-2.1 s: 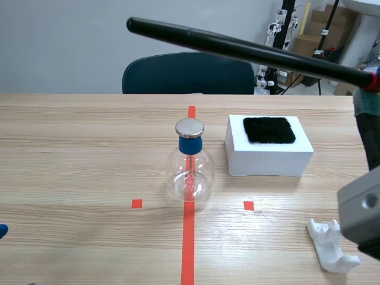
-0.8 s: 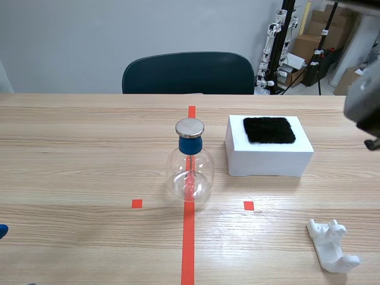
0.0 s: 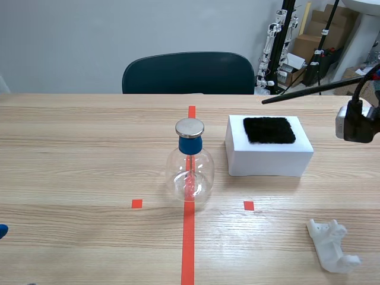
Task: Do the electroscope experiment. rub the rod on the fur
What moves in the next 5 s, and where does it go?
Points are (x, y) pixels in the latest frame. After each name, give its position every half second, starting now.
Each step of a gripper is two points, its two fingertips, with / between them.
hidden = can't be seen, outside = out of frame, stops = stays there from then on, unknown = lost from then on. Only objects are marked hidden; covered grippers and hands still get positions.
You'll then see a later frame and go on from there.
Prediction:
black rod with red tape: (321, 88) (317, 100) (314, 109) (314, 111) (316, 112) (318, 113) (323, 114) (321, 116) (315, 118) stops
robot's right gripper: outside (379, 97)/(378, 91) (362, 97)/(360, 92) (369, 105)/(368, 100) outside/(379, 97) outside (373, 108)/(372, 103) (367, 108)/(366, 102) (365, 115)/(364, 110) (363, 113)/(362, 108) (360, 115)/(359, 110)

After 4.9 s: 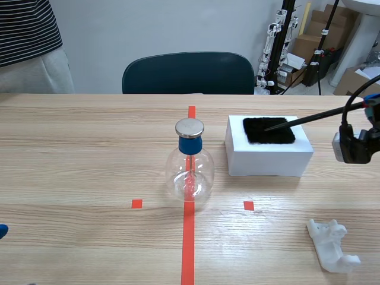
black rod with red tape: (318, 116) (313, 117) (313, 118) (314, 118) (316, 119) (309, 120) (334, 121) (337, 116) (364, 61) (317, 80) (241, 180)
robot's right gripper: (372, 113)/(371, 108) outside outside (379, 111)/(379, 105) (360, 117)/(360, 111) (363, 118)/(362, 113) outside outside outside outside (335, 198)/(341, 188)

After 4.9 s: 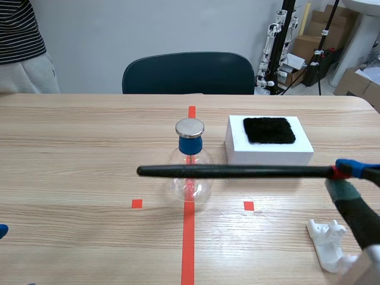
black rod with red tape: (243, 172) (236, 206) (246, 208) (252, 220) (256, 230) (257, 230) (257, 230) (257, 230) (257, 230) (257, 229) (259, 227)
robot's right gripper: (338, 183)/(344, 173) (330, 233)/(336, 224) (346, 235)/(352, 226) (344, 261)/(349, 251) (345, 261)/(350, 251) (345, 261)/(350, 251) (346, 261)/(350, 251) (346, 261)/(350, 251) (345, 261)/(350, 251) (346, 258)/(351, 248) (346, 258)/(351, 248)

